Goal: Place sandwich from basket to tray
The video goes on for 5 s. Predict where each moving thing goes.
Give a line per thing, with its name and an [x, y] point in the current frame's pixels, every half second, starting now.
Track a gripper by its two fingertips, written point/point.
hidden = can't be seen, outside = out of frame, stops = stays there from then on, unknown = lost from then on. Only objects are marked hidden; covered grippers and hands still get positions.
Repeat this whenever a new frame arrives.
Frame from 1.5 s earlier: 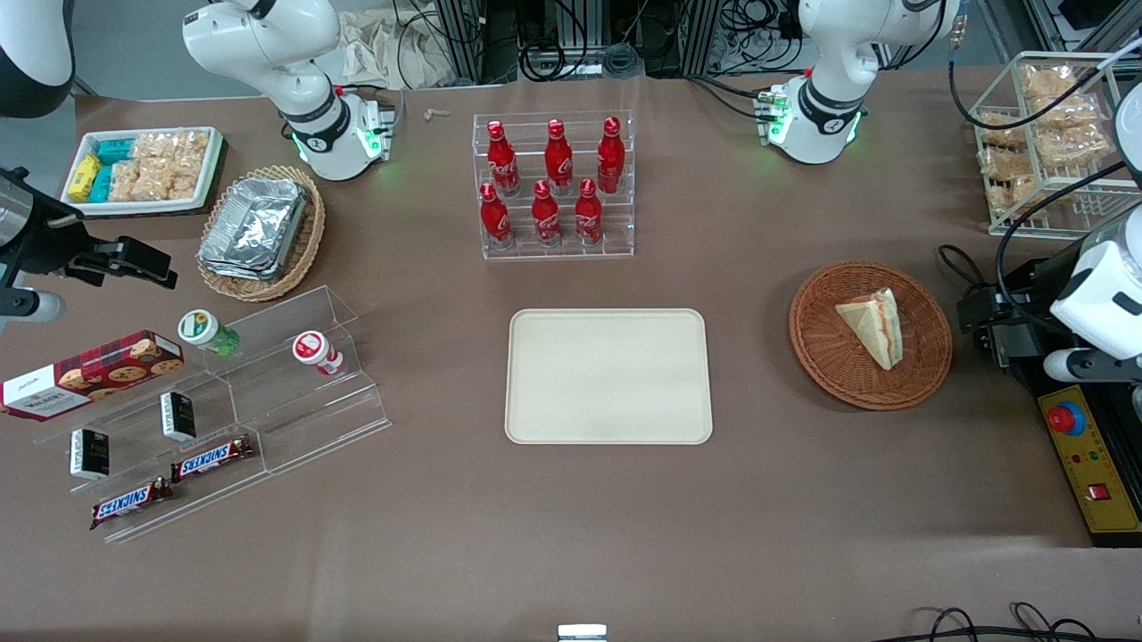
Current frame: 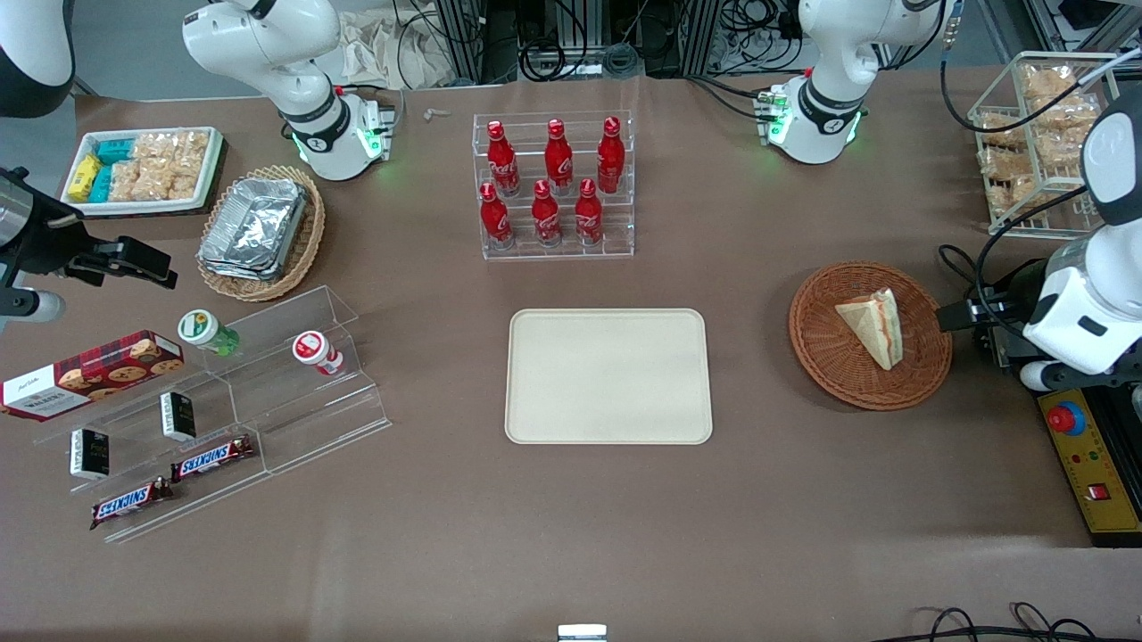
gripper: [945, 327]/[1015, 315] [913, 307]/[971, 292] [873, 309]/[921, 289] [860, 319]/[904, 296] [851, 325]/[892, 301] [861, 320]/[882, 307] [874, 323]/[881, 319] [897, 324]/[903, 321] [858, 310]/[865, 308] [757, 298]/[764, 296] [691, 320]/[697, 319]

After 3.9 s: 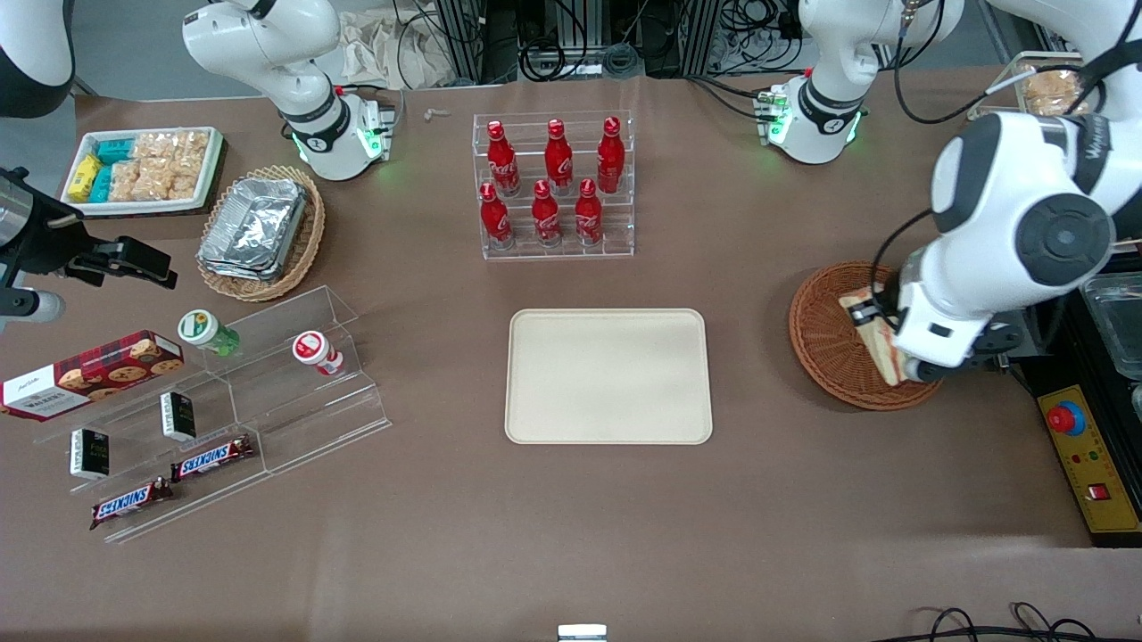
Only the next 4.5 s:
triangular sandwich: [880, 335] hidden hidden hidden hidden hidden hidden [678, 373] stops
gripper: [871, 313]/[877, 310] [775, 298]/[782, 296] [693, 314]/[700, 313] [681, 355]/[687, 354] [671, 356]/[677, 354] [668, 367]/[707, 358] [739, 362]/[792, 345] [843, 352]/[905, 334] [919, 326]/[987, 311] [961, 310]/[1031, 294]

